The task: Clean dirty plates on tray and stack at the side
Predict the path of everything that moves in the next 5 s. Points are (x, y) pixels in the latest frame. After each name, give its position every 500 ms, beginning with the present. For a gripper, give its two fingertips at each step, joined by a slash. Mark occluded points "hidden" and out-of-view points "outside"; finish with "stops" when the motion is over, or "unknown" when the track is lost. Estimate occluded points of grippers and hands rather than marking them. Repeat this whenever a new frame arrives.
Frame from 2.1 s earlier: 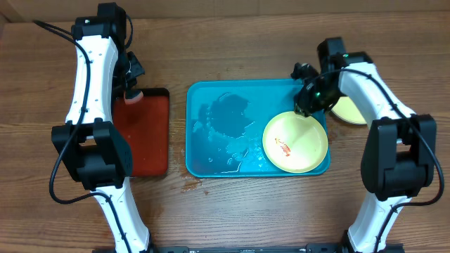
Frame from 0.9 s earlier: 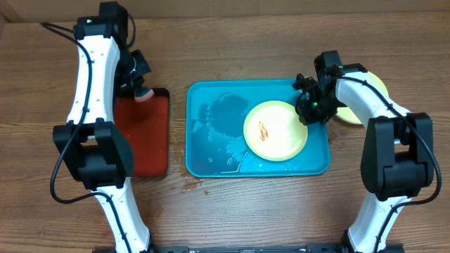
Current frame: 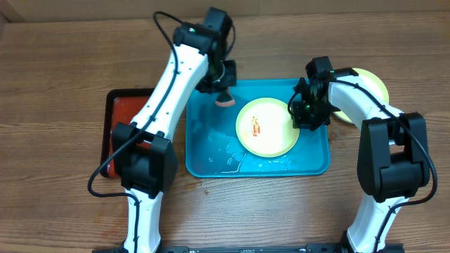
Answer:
yellow plate: (267, 127) (262, 119) (262, 118) stops
green and pink sponge: (225, 98) (244, 110) (255, 116) (262, 120) (265, 119) (268, 117) (265, 114) (252, 111) (249, 115) (256, 123) (227, 115)
left gripper: (221, 94)/(229, 93) (240, 107)/(249, 106) (250, 114)/(260, 113) (257, 118)/(267, 118) (260, 117)/(270, 117) (263, 116)/(273, 116) (260, 113)/(270, 114) (247, 110)/(257, 111) (244, 113)/(254, 114) (251, 120)/(261, 121) (223, 111)/(232, 113)
right gripper: (292, 122)/(297, 126) (289, 115)/(294, 120) stops

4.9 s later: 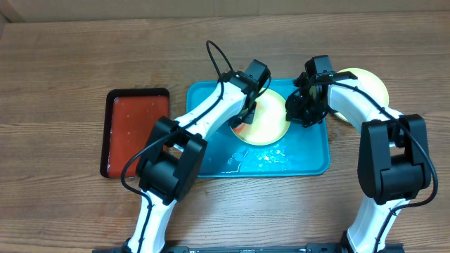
yellow plate: (259, 117) (261, 114) (248, 105) (243, 96) (241, 90) (240, 84) (240, 89) (316, 70) (368, 78) (356, 95) (356, 95)
green and pink sponge: (240, 124) (189, 90) (154, 105) (133, 127) (128, 134) (124, 130) stops
left gripper: (236, 120)/(246, 122) (185, 87)/(195, 89) (149, 102)/(157, 101) (126, 124)/(134, 121) (120, 124)/(133, 118) (115, 108)/(139, 93) stops
right gripper: (286, 114)/(291, 118) (287, 110)/(292, 114) (269, 107)/(275, 107) (257, 104)/(263, 99) (246, 92)/(253, 87) (237, 74)/(244, 69) (243, 82)/(250, 77) (332, 79)/(336, 74) (392, 93)/(396, 89) (376, 104)/(381, 100) (342, 109)/(354, 108)

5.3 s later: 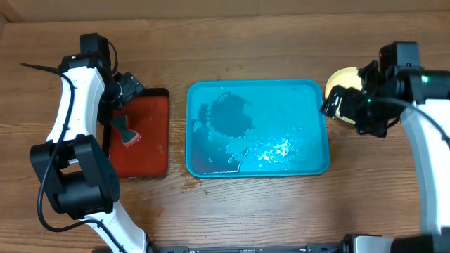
left gripper: (115, 108)/(139, 93) (115, 108)/(139, 93) (115, 108)/(139, 93) (115, 108)/(139, 93) (115, 108)/(139, 93) (115, 108)/(139, 93) (115, 108)/(139, 93) (115, 108)/(139, 93) (115, 108)/(139, 93) (115, 107)/(139, 91) (112, 123)/(148, 114)
right gripper: (322, 111)/(337, 112) (315, 134)/(330, 136) (316, 127)/(335, 131) (324, 125)/(333, 156) (321, 137)/(345, 146) (320, 146)/(357, 138) (328, 141)/(367, 139) stops

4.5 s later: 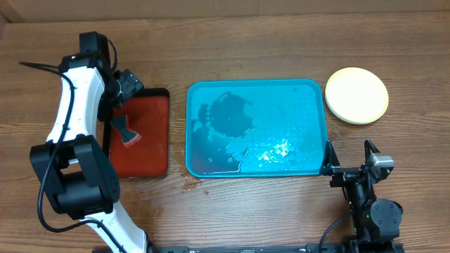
left gripper: (115, 107)/(139, 91) (112, 123)/(148, 114) (110, 139)/(158, 138) (119, 143)/(163, 144) (128, 145)/(169, 147) (128, 146)/(168, 148) (125, 147)/(166, 148) (123, 147)/(163, 148) stops

